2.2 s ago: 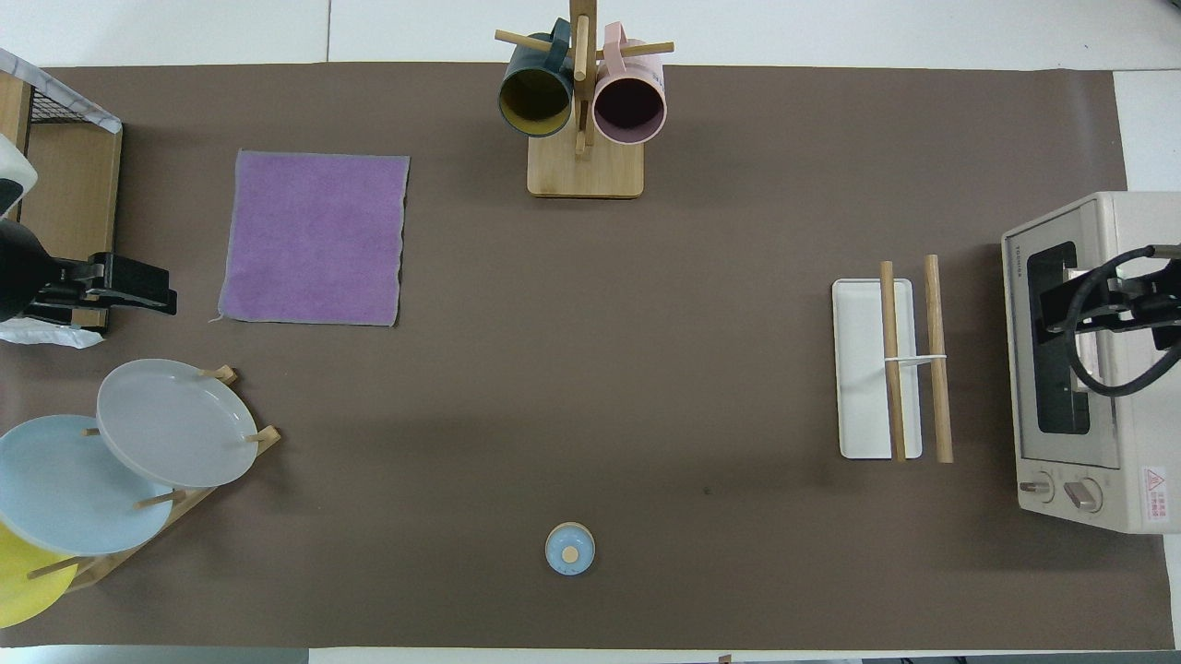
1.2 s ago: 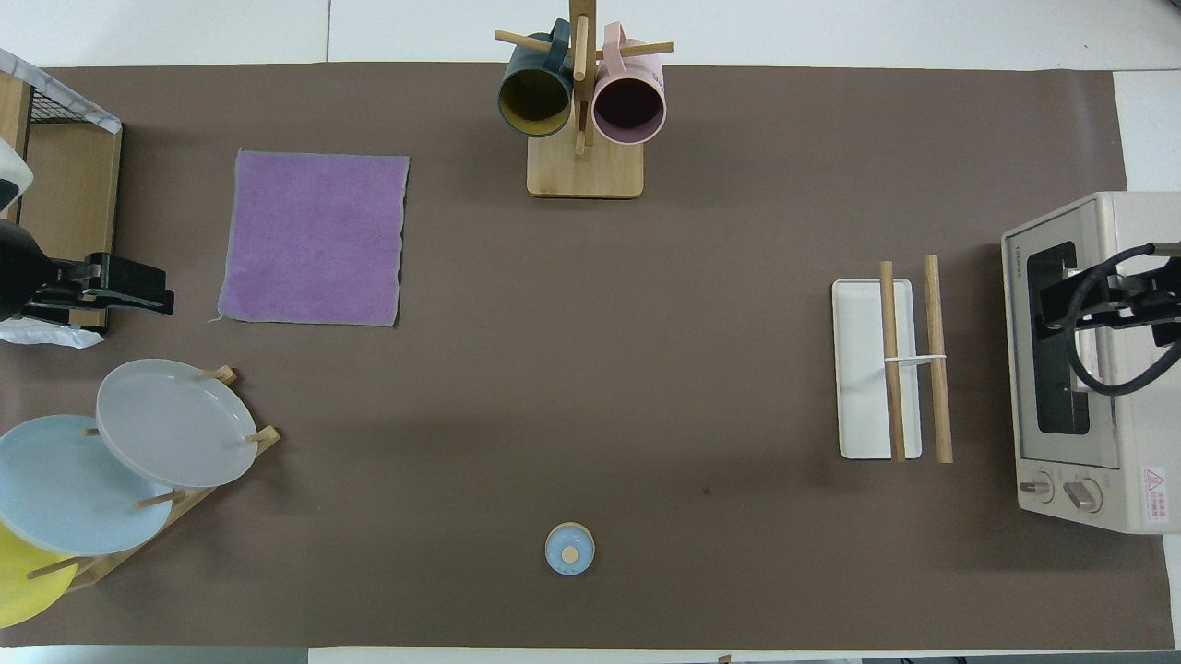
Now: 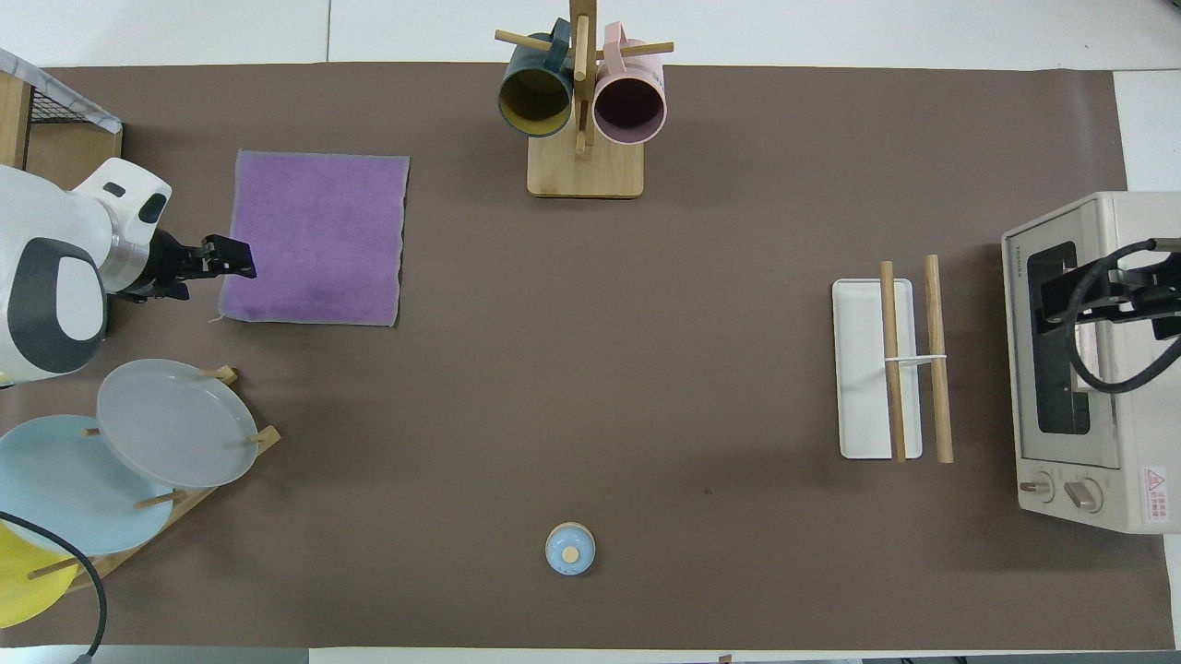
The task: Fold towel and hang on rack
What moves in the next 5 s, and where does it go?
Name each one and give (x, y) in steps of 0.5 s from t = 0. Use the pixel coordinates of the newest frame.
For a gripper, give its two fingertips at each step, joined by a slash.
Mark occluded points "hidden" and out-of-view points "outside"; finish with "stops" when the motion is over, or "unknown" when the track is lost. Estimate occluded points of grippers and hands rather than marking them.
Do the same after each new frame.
purple and grey towel: (316, 238) (316, 238) (315, 240) (314, 242) (320, 241) (342, 241) (362, 244) stops
robot's left gripper: (247, 268)/(185, 289) (255, 278)/(199, 299) (244, 293)/(218, 304) (234, 304)/(233, 304) (246, 286)/(245, 286) (337, 275)/(336, 274) (393, 304)/(371, 299) (362, 283)/(295, 276) (323, 244)/(269, 262) (351, 256)/(302, 277) (351, 260)/(313, 277)

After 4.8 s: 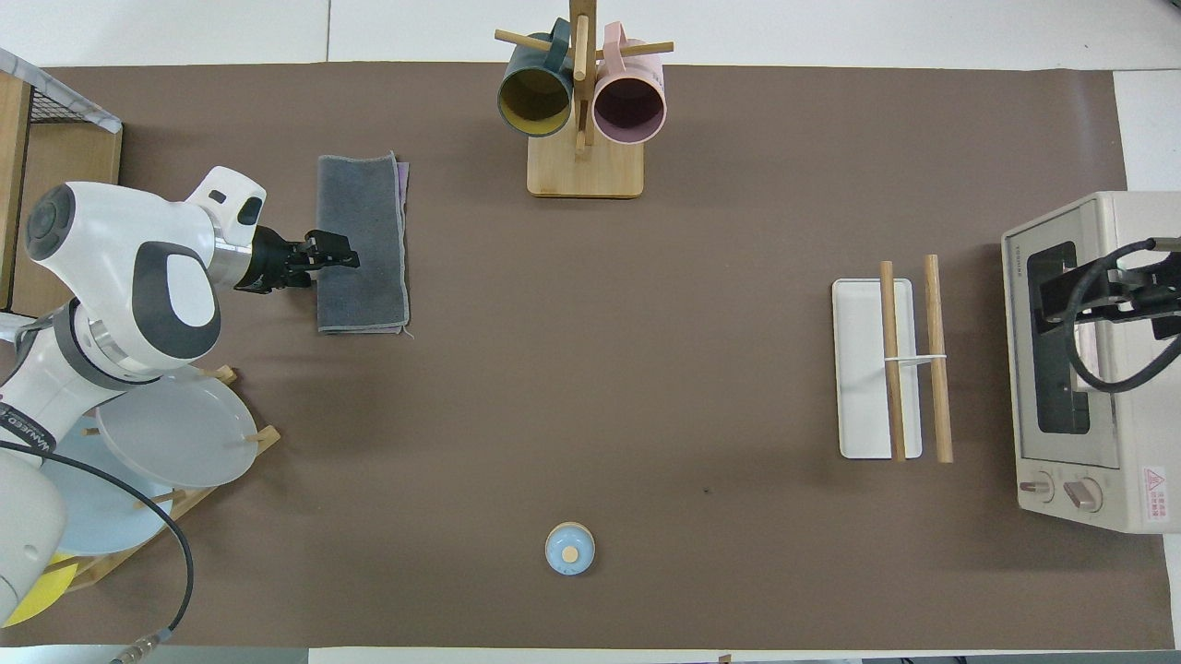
purple and grey towel: (364, 245) (364, 245) (363, 245) (361, 243) (356, 232) (385, 249) (392, 241) (397, 235) stops
robot's left gripper: (352, 257)/(308, 277) (353, 261)/(316, 277) (349, 273)/(335, 279) (342, 270)/(339, 271) (341, 225)/(338, 228) (377, 206)/(375, 211) (377, 206)/(375, 211) (384, 204)/(383, 209) stops
robot's right gripper: (1151, 326)/(1043, 321) (1151, 326)/(1043, 321) (1153, 326)/(1044, 321) (1091, 316)/(994, 311) (1024, 350)/(940, 324) (976, 376)/(923, 307) (860, 360)/(838, 268) (733, 356)/(717, 263) (648, 337)/(639, 250) (557, 323)/(556, 240) (485, 304)/(485, 222)

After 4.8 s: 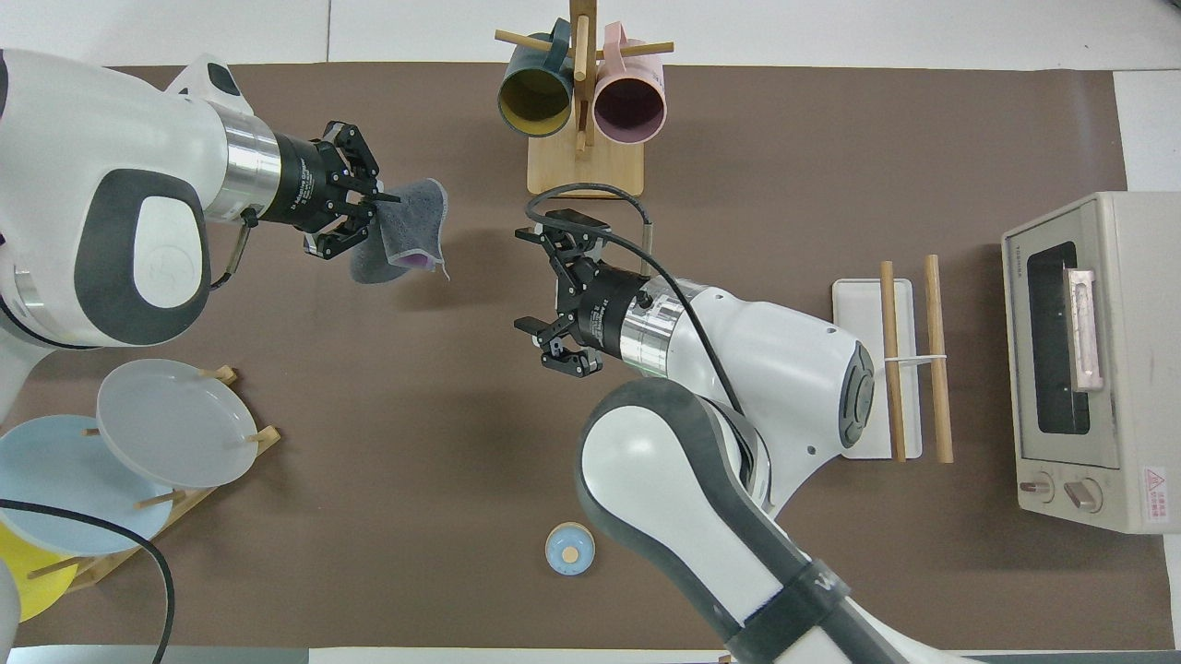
purple and grey towel: (400, 231) (400, 231) (400, 232) (401, 232) (402, 231) (404, 231) (410, 233) (416, 243) (433, 276) (601, 339) (754, 371)
robot's left gripper: (390, 199)/(389, 204) (391, 198)/(390, 203) (391, 198)/(390, 203) (394, 195)/(394, 200) (395, 195)/(394, 200) (395, 195)/(395, 200) (398, 194)/(398, 199) (394, 166)/(395, 225) (388, 153)/(395, 236) (388, 153)/(414, 241) (337, 152)/(338, 242)
robot's right gripper: (521, 318)/(521, 236) (450, 285)/(450, 204) (430, 267)/(432, 189) (407, 257)/(413, 178) (407, 263)/(414, 185) (414, 241)/(419, 192) (422, 209)/(422, 206) (423, 208)/(424, 204) (454, 237)/(453, 234) (591, 312)/(588, 309) (790, 346)/(787, 345)

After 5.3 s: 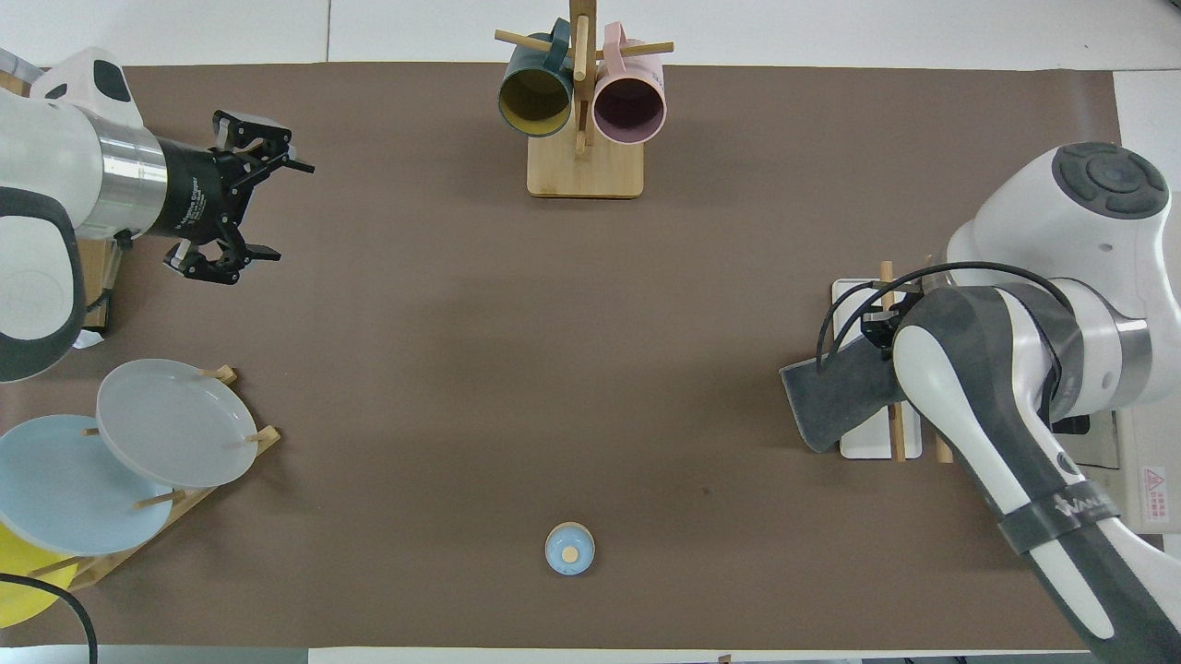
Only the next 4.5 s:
purple and grey towel: (841, 389) (910, 360) (912, 360) (901, 361) stops
robot's left gripper: (303, 167)/(275, 248) (239, 203)/(165, 240) (207, 264)/(113, 272) (206, 298)/(110, 303) (204, 291)/(106, 296) (203, 283)/(106, 289) stops
robot's right gripper: (887, 351)/(883, 351) (989, 341)/(985, 341) (991, 341)/(986, 341) (1013, 339)/(959, 341) (1048, 325)/(960, 328) (1106, 308)/(1002, 309) (1132, 312)/(1022, 312) (1124, 303)/(1016, 301) (1128, 318)/(1019, 316) (1126, 307)/(1018, 306)

